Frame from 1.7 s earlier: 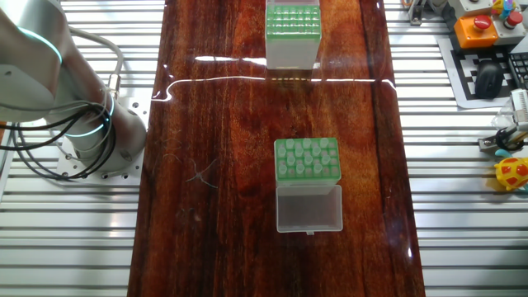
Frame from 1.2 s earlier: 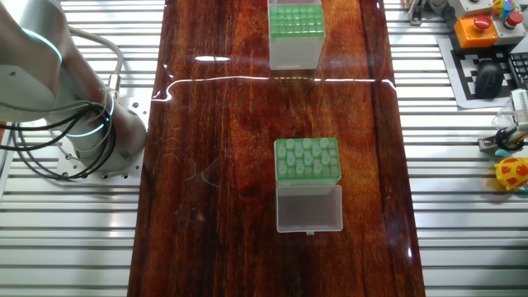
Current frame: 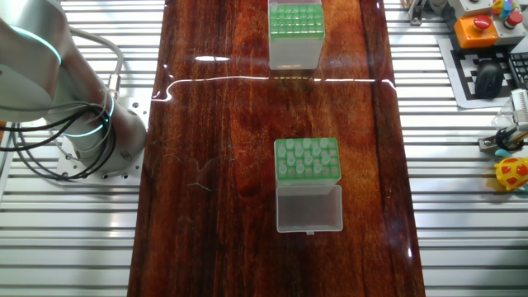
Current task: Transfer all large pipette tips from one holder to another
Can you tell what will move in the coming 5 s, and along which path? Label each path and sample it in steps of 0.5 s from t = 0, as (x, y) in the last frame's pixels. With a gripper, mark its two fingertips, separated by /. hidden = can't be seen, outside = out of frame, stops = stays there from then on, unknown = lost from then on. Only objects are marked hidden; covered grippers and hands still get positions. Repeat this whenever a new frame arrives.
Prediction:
gripper: outside outside (290, 10)/(290, 10) (292, 17)/(292, 17) (307, 45)/(307, 45) (318, 62)/(320, 65) (320, 76)/(324, 84) (331, 105)/(336, 113) (328, 100)/(337, 117) (340, 130)/(344, 139) (340, 130)/(343, 139)

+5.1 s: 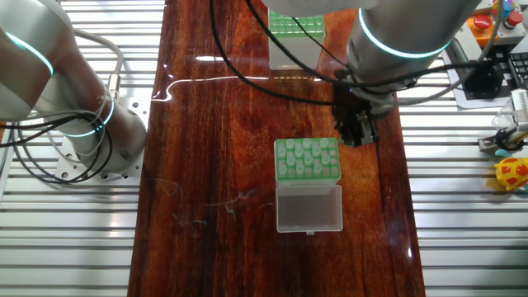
large translucent pipette tip: (323, 146) (323, 146) (323, 146) (323, 146) (323, 146) (323, 146) (323, 146) (324, 144) (322, 138) (323, 133) (327, 127)
gripper: (340, 130)/(343, 139) (339, 130)/(342, 139) (329, 131)/(332, 140) (329, 135)/(331, 144) (326, 136)/(328, 145) (325, 137)/(327, 146) (325, 138)/(328, 147) (327, 137)/(328, 142) (326, 125)/(328, 130) (329, 117)/(331, 122) (333, 113)/(334, 118)

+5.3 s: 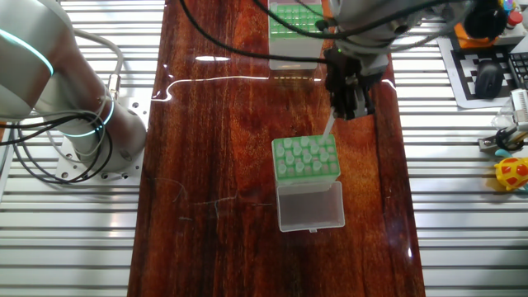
large translucent pipette tip: (330, 124) (333, 119) (335, 115) (335, 115) (334, 103) (327, 91) (318, 79) (313, 64) (304, 35) (304, 35) (276, 13)
gripper: (337, 108)/(338, 112) (341, 101)/(342, 105) (344, 96)/(345, 101) (343, 96)/(346, 101) (341, 82)/(343, 86) (326, 59)/(327, 64) (326, 59)/(328, 63) (314, 26)/(315, 30) (309, 16)/(310, 20) (304, 9)/(306, 13) outside

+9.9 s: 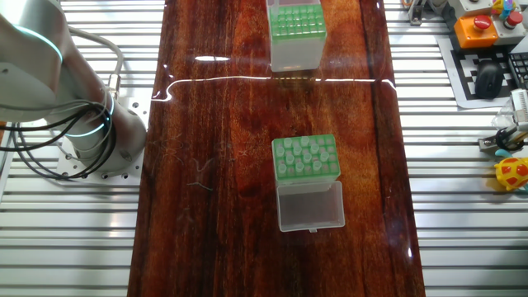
gripper: outside outside outside outside outside (284, 2)/(284, 2) (294, 27)/(294, 27) (294, 27)/(294, 27) (298, 32)/(298, 32) (318, 74)/(318, 74) (318, 76)/(318, 76)

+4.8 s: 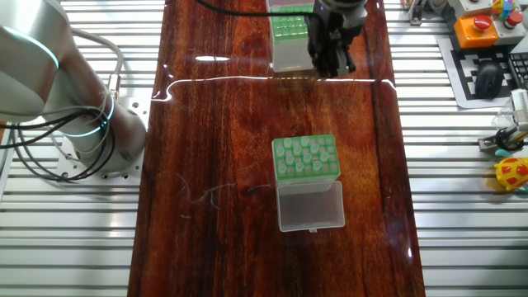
gripper: (319, 76)/(319, 76) (319, 76)/(319, 76) (326, 106)/(326, 106) (329, 117)/(329, 118) (329, 113)/(331, 122) (338, 143)/(339, 154) (334, 138)/(337, 159) (329, 136)/(331, 157) (331, 148)/(333, 159) stops

